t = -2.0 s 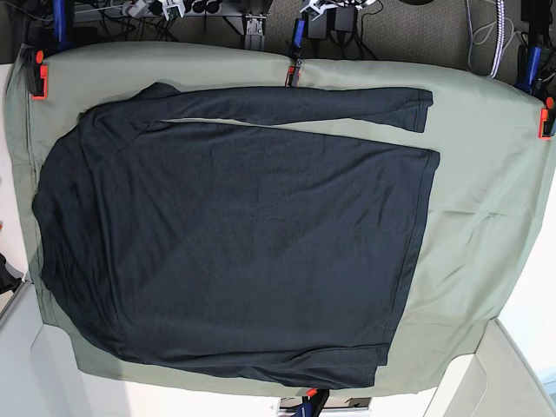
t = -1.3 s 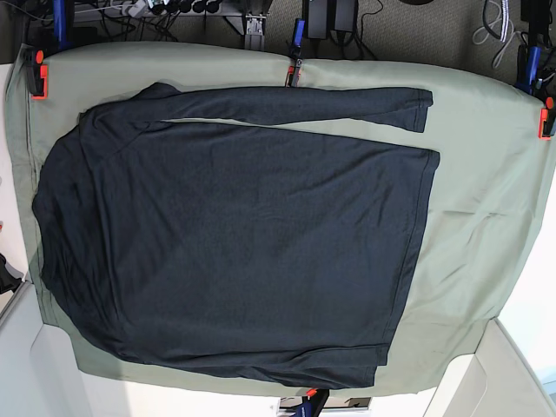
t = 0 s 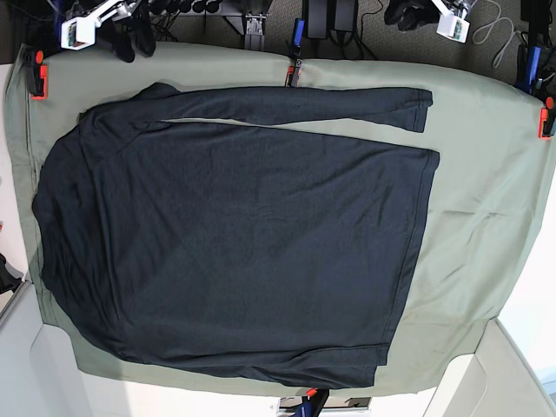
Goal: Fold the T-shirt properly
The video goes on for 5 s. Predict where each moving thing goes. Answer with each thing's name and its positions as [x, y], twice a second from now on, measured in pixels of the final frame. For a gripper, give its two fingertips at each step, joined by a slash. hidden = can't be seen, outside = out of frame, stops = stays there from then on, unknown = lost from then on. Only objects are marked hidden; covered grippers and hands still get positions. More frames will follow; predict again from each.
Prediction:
dark long-sleeved T-shirt: [231, 235] [231, 235] [231, 235] [231, 235] [231, 235] [230, 237] [229, 250] [229, 262] stops
robot's left gripper: [393, 29]/[378, 22] [424, 62]/[405, 53] [439, 109]/[410, 95] [439, 108]/[412, 95] [416, 115]/[388, 100] [422, 123]/[420, 122] [421, 179]/[419, 178] [407, 206]/[398, 202] [445, 199]/[427, 191] [432, 168]/[414, 159] [423, 171]/[404, 162]
robot's right gripper: [135, 47]/[120, 51] [88, 124]/[60, 118] [92, 129]/[67, 119] [92, 128]/[67, 118] [93, 124]/[76, 117] [93, 120]/[91, 120] [62, 171]/[61, 171] [68, 197]/[67, 197] [83, 207]/[58, 196] [67, 187]/[44, 174] [52, 176]/[30, 162]

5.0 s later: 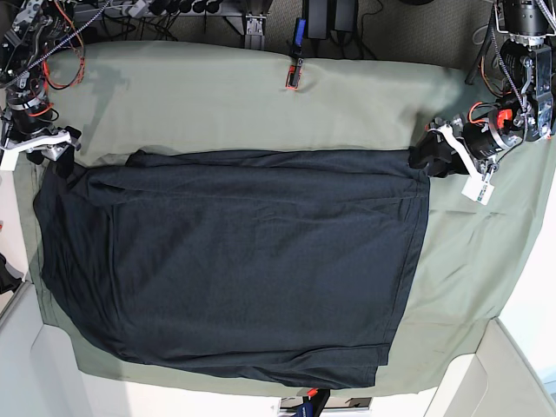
dark long-sleeved T-shirt: [229, 262] [229, 262] [232, 263] [234, 265] [231, 285] [226, 293] stops
robot's left gripper: [423, 171]/[404, 162] [426, 172]/[407, 163] [425, 166]/[423, 165] [455, 194]/[454, 194] [439, 227]/[438, 226] [433, 272]/[432, 272] [437, 263]/[420, 260] [436, 261]/[421, 254] [404, 215]/[389, 210] [418, 226]/[401, 226] [422, 241]/[406, 244]
robot's right gripper: [52, 176]/[30, 162] [66, 187]/[46, 172] [64, 178]/[63, 177] [30, 196]/[29, 195] [35, 229]/[34, 228] [54, 246]/[53, 245] [63, 269]/[48, 255] [47, 255]/[33, 241] [67, 230]/[52, 215] [68, 237]/[53, 221] [69, 235]/[54, 219]

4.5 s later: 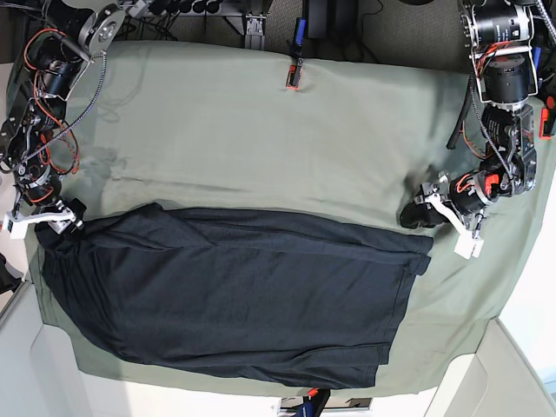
dark long-sleeved T-shirt: [226, 293] [226, 293] [226, 293] [226, 293] [226, 293] [226, 293] [231, 291] [242, 270] [247, 227] [251, 189] [235, 176]
robot's left gripper: [418, 226]/[401, 226] [422, 241]/[406, 244] [449, 251]/[435, 254] [425, 242]/[409, 245] [406, 246]/[391, 247] [399, 243]/[397, 243] [411, 254]/[409, 254] [439, 232]/[437, 232] [462, 173]/[460, 172] [484, 126]/[483, 125] [493, 132]/[482, 129]
robot's right gripper: [68, 237]/[53, 221] [69, 235]/[54, 219] [69, 235]/[54, 219] [71, 234]/[56, 218] [81, 240]/[66, 223] [94, 254]/[79, 242] [81, 241]/[79, 239] [84, 215]/[82, 214] [77, 168]/[75, 167] [73, 114]/[71, 113] [58, 109]/[53, 108]

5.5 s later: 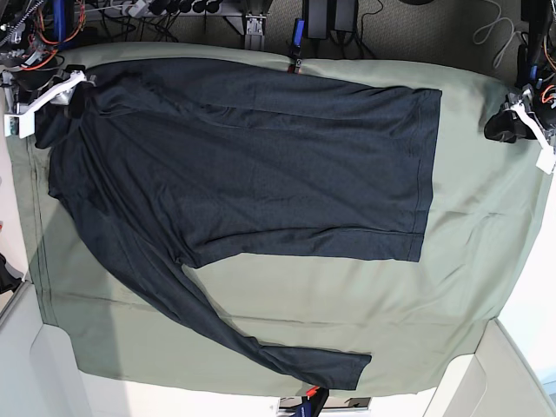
dark long-sleeved T-shirt: [235, 176] [235, 176] [235, 176] [235, 176] [235, 176] [236, 175] [236, 175] [235, 176] [224, 161] [217, 148] [217, 144]
robot's left gripper: [496, 140]/[482, 136] [491, 211]/[476, 205] [453, 261]/[435, 254] [421, 256]/[403, 253] [407, 250]/[401, 249] [419, 246]/[417, 246] [425, 244]/[423, 244] [435, 257]/[433, 257] [440, 235]/[438, 234] [447, 185]/[445, 184] [441, 177]/[428, 169]
robot's right gripper: [63, 119]/[45, 115] [29, 204]/[11, 197] [37, 249]/[24, 239] [62, 244]/[47, 237] [69, 237]/[54, 230] [94, 246]/[77, 242] [83, 240]/[83, 240] [48, 248]/[47, 248] [23, 202]/[23, 201] [25, 168]/[25, 167] [40, 159]/[23, 153]

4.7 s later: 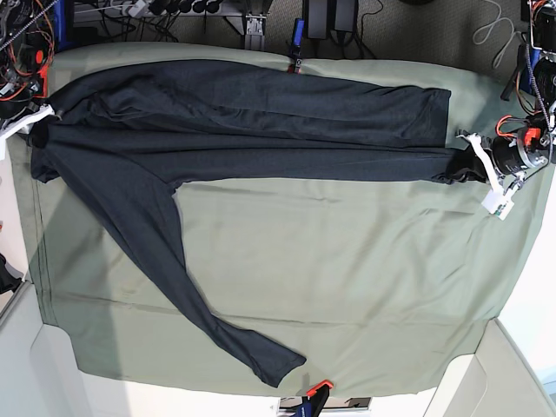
dark long-sleeved T-shirt: [217, 144] [217, 144] [217, 144] [218, 144] [223, 140] [228, 135] [228, 135] [228, 134] [229, 133] [234, 129] [235, 129]
robot's left gripper: [445, 176]/[443, 175] [441, 173]/[428, 165] [439, 173]/[427, 165] [436, 173]/[423, 165] [436, 173]/[423, 165] [434, 175]/[421, 168] [431, 167]/[419, 160] [430, 167]/[419, 160] [430, 170]/[419, 162] [428, 177]/[410, 164] [396, 229]/[377, 215]
robot's right gripper: [29, 150]/[28, 150] [37, 174]/[20, 168] [91, 269]/[70, 266] [134, 246]/[131, 246] [162, 254]/[161, 254] [179, 154]/[178, 154] [191, 255]/[154, 261] [211, 257]/[184, 258] [236, 258]/[234, 258] [309, 185]/[294, 193] [258, 226]/[222, 237]

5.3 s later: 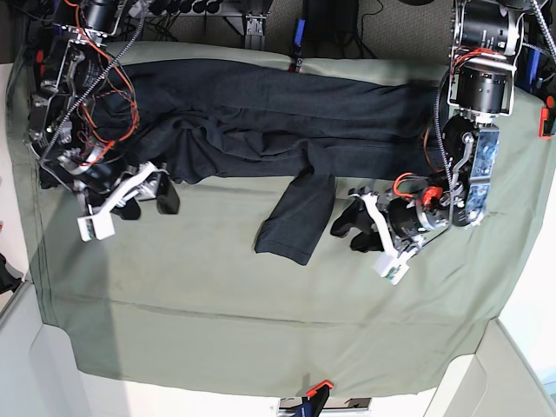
dark long-sleeved T-shirt: [235, 129] [235, 129] [235, 128] [235, 126] [235, 124] [235, 124] [235, 124] [235, 124] [234, 125] [249, 130] [294, 149]
robot's left gripper: [348, 241]/[328, 225] [300, 231]/[281, 216] [291, 226]/[289, 225] [332, 155]/[331, 153] [411, 150]/[392, 130] [464, 164]/[442, 153] [451, 140]/[436, 142] [428, 136]/[415, 137] [393, 131]/[388, 130] [438, 171]/[436, 170] [476, 228]/[473, 227]
robot's right gripper: [166, 222]/[133, 223] [97, 189]/[69, 184] [97, 190]/[68, 185] [90, 190]/[61, 186] stops

